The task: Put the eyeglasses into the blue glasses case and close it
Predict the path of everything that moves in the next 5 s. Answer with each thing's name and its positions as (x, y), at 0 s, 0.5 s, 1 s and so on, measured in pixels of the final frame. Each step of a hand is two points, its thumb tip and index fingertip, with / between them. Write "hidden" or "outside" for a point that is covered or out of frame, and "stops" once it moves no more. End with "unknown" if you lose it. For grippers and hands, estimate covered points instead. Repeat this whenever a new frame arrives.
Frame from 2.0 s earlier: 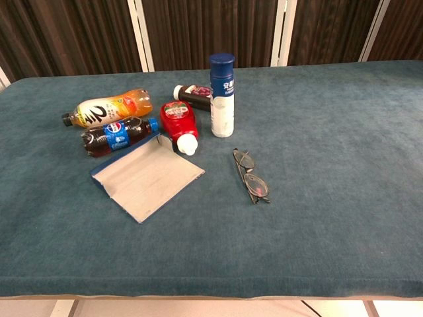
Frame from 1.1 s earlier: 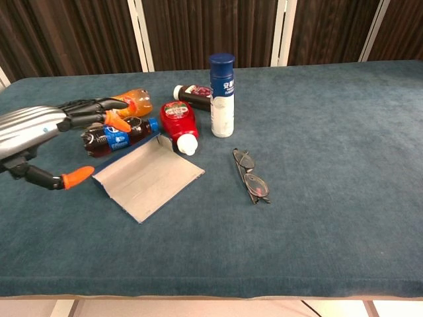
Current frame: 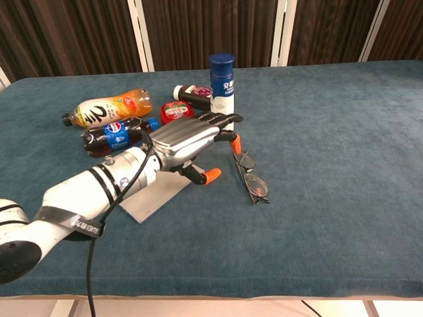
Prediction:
thin-framed eyeglasses: (251, 176) (251, 176) (248, 175) (241, 169) (214, 160) (165, 160) (150, 164) (159, 164) (162, 169) stops
robot hand with orange fingertips: (219, 171)/(238, 153) (238, 175)/(253, 160) (239, 178)/(248, 170) (235, 170)/(237, 169) (210, 158)/(213, 158) (163, 155)/(166, 154) (148, 158)/(151, 158) (158, 159)/(161, 158) (156, 163)/(167, 153) (145, 158)/(167, 124) (171, 162)/(187, 109)

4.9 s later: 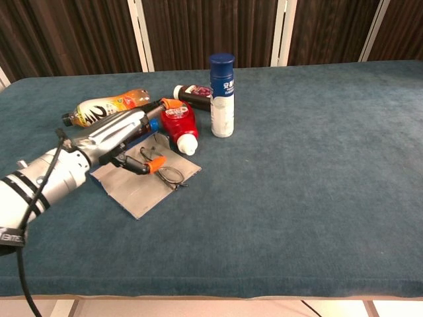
thin-framed eyeglasses: (162, 168) (162, 168) (162, 168) (157, 162) (140, 154) (130, 156) (128, 157) (128, 157) (128, 157) (128, 155) (129, 152)
blue glasses case: (145, 174) (145, 174) (145, 174) (145, 172) (143, 166) (134, 169) (132, 170) (132, 170) (132, 170) (131, 168) (129, 161)
Pepsi bottle: (118, 135) (118, 135) (118, 135) (118, 135) (115, 132) (111, 131) stops
robot hand with orange fingertips: (165, 158)/(182, 104) (196, 176)/(210, 125) (189, 183)/(206, 133) (170, 180)/(186, 131) (135, 172)/(151, 123) (109, 166)/(121, 120) (122, 177)/(137, 134) (147, 204)/(162, 166) (151, 207)/(163, 173) (140, 198)/(147, 170) (126, 174)/(134, 157)

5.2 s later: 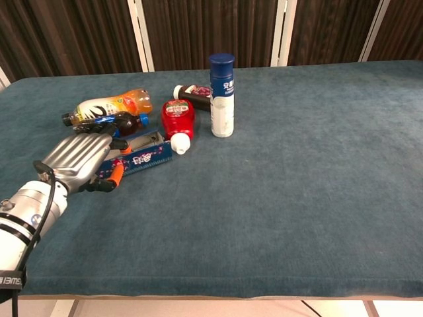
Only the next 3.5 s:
thin-framed eyeglasses: (130, 151) hidden (129, 177) hidden hidden hidden hidden hidden
blue glasses case: (128, 158) (129, 166) (126, 174) (128, 175) (132, 173) stops
robot hand with orange fingertips: (121, 164)/(129, 152) (110, 151)/(122, 151) (106, 148)/(118, 152) (117, 148)/(127, 150) (126, 146)/(133, 149) (137, 151)/(148, 132) (90, 129)/(93, 96) (11, 103)/(0, 63)

